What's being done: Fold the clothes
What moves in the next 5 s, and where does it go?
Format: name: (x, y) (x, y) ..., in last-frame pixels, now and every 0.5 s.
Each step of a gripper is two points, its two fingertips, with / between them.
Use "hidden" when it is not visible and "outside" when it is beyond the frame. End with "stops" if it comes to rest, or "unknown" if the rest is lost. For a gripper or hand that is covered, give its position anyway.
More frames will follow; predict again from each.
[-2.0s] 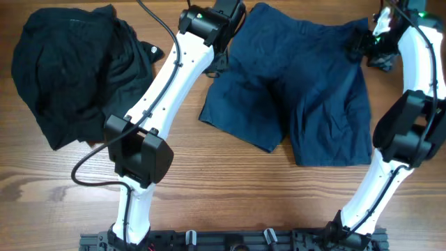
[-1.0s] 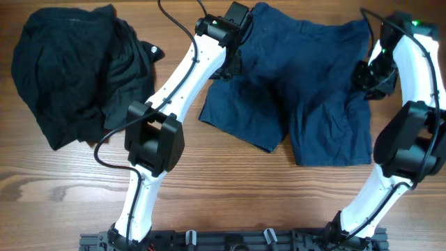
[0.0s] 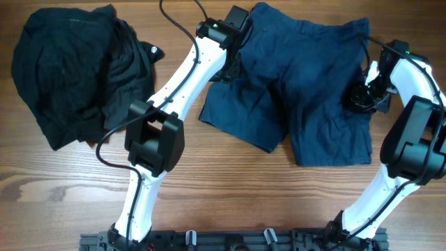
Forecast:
blue shorts: (295, 87) (295, 87) (295, 87) (295, 87) (301, 87) (308, 88) stops
robot's left gripper: (221, 76)/(223, 76) (223, 76)/(226, 76) (248, 84)/(248, 84) (239, 83)/(239, 83) (222, 78)/(222, 78) (213, 70)/(213, 70) (158, 50)/(166, 47) (108, 33)/(131, 23) (95, 36)/(118, 25) (96, 37)/(120, 28) (175, 87)/(197, 84)
robot's right gripper: (356, 111)/(356, 111) (349, 104)/(350, 104) (343, 71)/(343, 71) (320, 86)/(321, 86) (345, 104)/(345, 104) (354, 58)/(354, 58) (267, 75)/(268, 75) (239, 112)/(251, 108) (229, 134)/(240, 129) (217, 134)/(230, 127) (287, 61)/(307, 61)

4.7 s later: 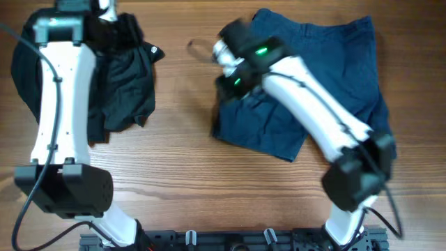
blue shorts: (309, 89) (309, 89) (309, 89) (309, 89) (265, 100) (265, 100) (265, 100) (265, 100) (278, 92) (291, 83) (294, 82)
robot's left gripper: (120, 43)/(144, 36) (194, 97)/(218, 98) (207, 107)/(229, 108) (227, 113)/(227, 113) (176, 105)/(181, 102) (171, 74)/(196, 70) (191, 71)/(216, 71) (191, 70)/(217, 70) (190, 73)/(215, 73) (190, 73)/(215, 73) (159, 62)/(182, 56)
robot's right gripper: (222, 97)/(238, 90) (293, 61)/(312, 62) (293, 63)/(312, 63) (293, 64)/(313, 64) (295, 63)/(315, 65) (315, 57)/(337, 62) (322, 57)/(344, 64) (335, 46)/(355, 54) (340, 54)/(340, 54) (338, 18)/(367, 23) (284, 48)/(314, 53)

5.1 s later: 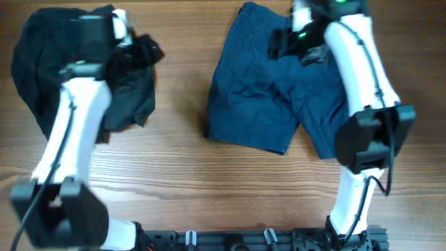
blue shorts: (294, 82) (294, 82) (294, 82) (291, 88) (287, 96) (287, 96) (287, 96) (287, 96) (287, 96) (287, 96) (292, 96)
robot's left gripper: (133, 56)/(156, 47) (93, 59)/(98, 56) (75, 62)/(80, 58) (59, 70)/(64, 65) (74, 65)/(75, 64) (213, 79)/(213, 79) (235, 87)/(245, 89) (233, 85)/(245, 87) (230, 87)/(242, 89) stops
robot's right gripper: (266, 60)/(297, 62) (228, 109)/(228, 108) (224, 127)/(224, 127) (218, 148)/(218, 148) (211, 112)/(213, 111) (320, 62)/(340, 67) (353, 78)/(375, 86) (360, 103)/(377, 111) (346, 94)/(362, 99) (335, 87)/(346, 87) (353, 88)/(353, 88)

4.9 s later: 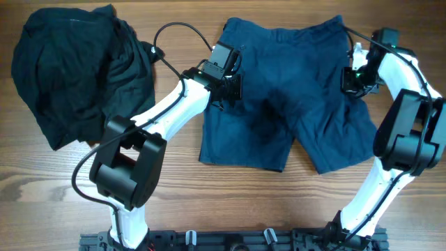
blue shorts: (287, 96) (310, 99) (317, 100) (315, 101) (314, 101) (314, 101) (314, 101) (314, 101) (319, 102) (325, 103) (330, 104)
robot's left gripper: (227, 87)/(240, 88) (226, 87)/(239, 88) (223, 90)/(237, 90) (222, 90)/(235, 91) (221, 89)/(236, 89) (222, 88)/(236, 89) (222, 88)/(236, 89) (222, 88)/(236, 89) (220, 86)/(234, 86) (175, 45)/(190, 44) (96, 47)/(109, 39)
robot's right gripper: (345, 90)/(345, 90) (388, 82)/(388, 82) (397, 59)/(411, 71) (361, 46)/(374, 50) (335, 57)/(351, 59) (368, 48)/(383, 51) (380, 47)/(393, 52) (343, 49)/(354, 52) (390, 62)/(391, 63) (351, 34)/(368, 40) (256, 101)/(271, 101)

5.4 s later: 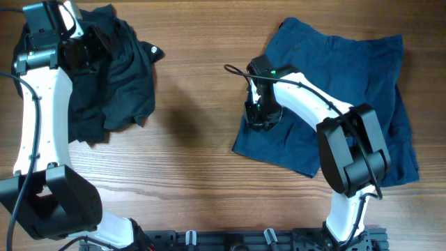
blue shorts: (330, 104) (324, 109) (318, 115) (314, 119) (314, 119) (314, 119) (314, 119) (294, 108) (262, 104) (252, 108) (251, 109)
robot's left gripper: (98, 48)/(111, 40) (99, 48)/(111, 40) (97, 48)/(109, 41) (114, 29)/(130, 24) (209, 32)/(232, 36) (263, 49)/(283, 58) (263, 55)/(283, 65) (234, 51)/(256, 60) (178, 78)/(206, 74) (171, 91)/(195, 82) (173, 66)/(199, 58)
robot's right gripper: (255, 128)/(255, 128) (242, 137)/(242, 136) (234, 168)/(234, 168) (248, 115)/(255, 114) (275, 101)/(289, 102) (289, 88)/(296, 89) (328, 69)/(335, 72) (327, 71)/(335, 75) (325, 78)/(334, 82) (306, 94)/(315, 97) (308, 84)/(309, 84)

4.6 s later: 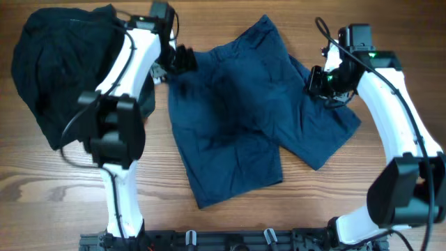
blue shorts: (251, 109) (251, 109) (251, 109) (251, 109) (273, 97) (282, 94) (282, 93) (282, 93) (281, 94) (277, 96) (272, 97)
robot's left gripper: (171, 79)/(195, 70) (176, 65)/(201, 58) (169, 57)/(195, 49) (163, 56)/(189, 48) (163, 56)/(189, 49) (163, 56)/(189, 50) (174, 66)/(193, 69) (183, 87)/(199, 92) (196, 94)/(196, 94) (184, 103)/(184, 103) (177, 85)/(177, 85)
robot's right gripper: (305, 91)/(312, 93) (303, 91)/(303, 92) (282, 104)/(284, 104) (298, 124)/(298, 124) (326, 86)/(327, 86) (329, 39)/(352, 49) (287, 53)/(307, 59) (288, 54)/(309, 61) (288, 54)/(309, 61) (288, 46)/(307, 51) (288, 46)/(303, 49)

